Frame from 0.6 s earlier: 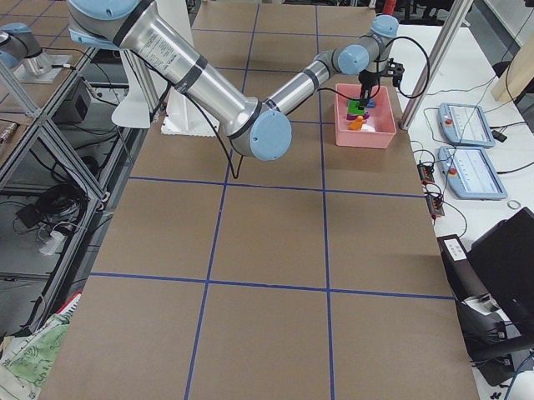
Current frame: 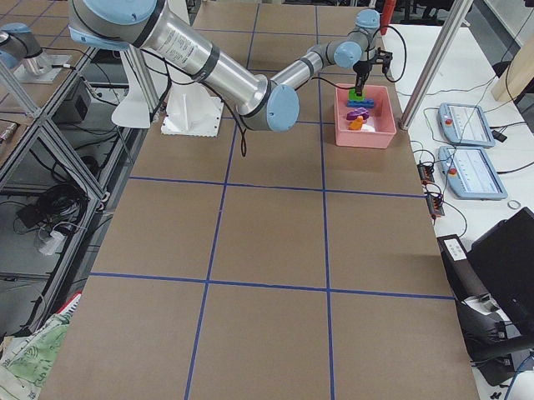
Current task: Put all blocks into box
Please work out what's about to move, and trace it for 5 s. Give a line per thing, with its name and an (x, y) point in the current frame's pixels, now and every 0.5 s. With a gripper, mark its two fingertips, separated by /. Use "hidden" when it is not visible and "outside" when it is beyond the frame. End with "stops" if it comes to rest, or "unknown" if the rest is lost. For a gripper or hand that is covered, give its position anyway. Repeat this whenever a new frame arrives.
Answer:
green block: (355, 95) (352, 99) (348, 103) (345, 106) stops
robot's right gripper: (361, 91)/(359, 97) (357, 88)/(355, 93) (353, 87)/(354, 93) (353, 78)/(355, 87) (353, 72)/(356, 84) (355, 81)/(359, 93) (354, 133)/(364, 149) (348, 189)/(360, 210) (309, 242)/(316, 268) (277, 253)/(280, 281) (281, 249)/(284, 277)

